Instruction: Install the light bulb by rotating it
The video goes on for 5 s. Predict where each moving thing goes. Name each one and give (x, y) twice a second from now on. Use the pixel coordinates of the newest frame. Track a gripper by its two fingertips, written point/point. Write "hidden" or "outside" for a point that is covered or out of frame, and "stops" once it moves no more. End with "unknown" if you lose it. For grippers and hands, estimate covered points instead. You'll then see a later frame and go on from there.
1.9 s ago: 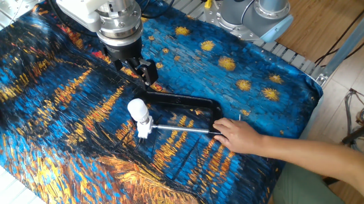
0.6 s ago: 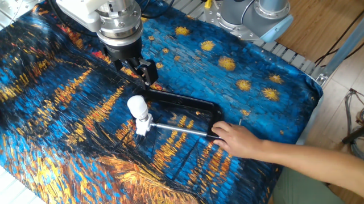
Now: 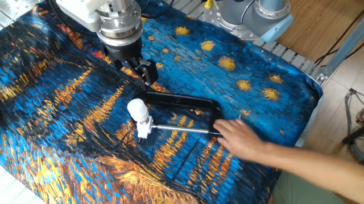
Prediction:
gripper: (146, 85)/(121, 68) (146, 84)/(121, 68) (146, 84)/(121, 68) (133, 81)/(133, 81) (132, 84)/(132, 84) (132, 85)/(131, 84) (139, 83)/(139, 83) (145, 74)/(145, 74) (157, 65)/(155, 64) (152, 74)/(143, 68) (152, 75)/(143, 70)

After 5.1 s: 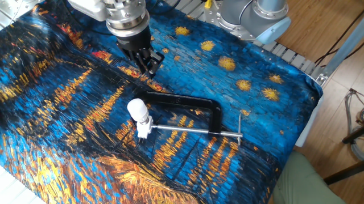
gripper: (153, 75)/(144, 71) (150, 80)/(141, 75) (151, 86)/(136, 80) (151, 95)/(135, 90) (149, 100)/(130, 95) (143, 99)/(125, 94) (138, 96)/(118, 93) (137, 99)/(118, 96) (138, 107)/(119, 104) (140, 108)/(121, 105) (143, 106)/(124, 106)

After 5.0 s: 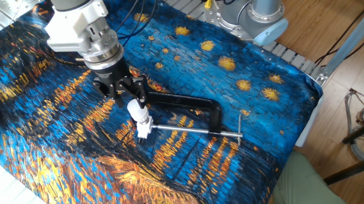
white light bulb: (139, 111) (139, 111) (139, 111) (138, 111) (136, 112) (136, 111) (135, 111) (133, 108) (130, 104) (126, 97) (128, 96)
black C-clamp: (185, 116) (185, 116) (185, 116) (185, 116) (185, 116) (185, 116) (184, 116) (183, 118) (181, 119) stops
white bulb socket: (144, 127) (144, 127) (144, 127) (144, 127) (144, 127) (144, 127) (143, 126) (142, 120) (140, 115) stops
gripper: (143, 106)/(123, 105) (146, 106)/(126, 107) (147, 107)/(128, 108) (146, 107)/(127, 108) (144, 108)/(129, 109) (139, 109)/(134, 109) (136, 108)/(135, 108) (134, 108)/(134, 108) (133, 103)/(132, 102) (127, 96)/(127, 96) (129, 93)/(128, 92)

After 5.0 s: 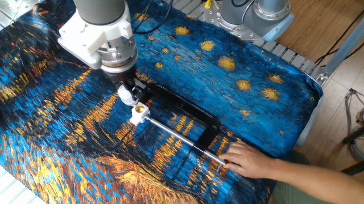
white light bulb: (128, 96) (130, 98) (131, 99) (134, 99) (136, 99) (136, 99) (136, 100) stops
gripper: (129, 93)/(128, 92) (130, 95)/(130, 95) (133, 96)/(133, 96) (136, 96)/(135, 96) (138, 95)/(137, 95) (137, 96)/(137, 95) (138, 97)/(137, 97) (137, 99)/(137, 99) stops

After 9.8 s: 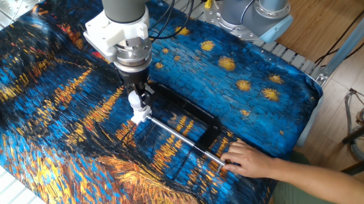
gripper: (143, 98)/(142, 98) (147, 102)/(140, 95) (151, 103)/(140, 95) (152, 102)/(139, 94) (152, 102)/(137, 93) (152, 101)/(136, 93) (150, 101)/(133, 93) (149, 100)/(132, 93) (152, 99)/(133, 94) (151, 93)/(130, 90) (146, 84)/(123, 86)

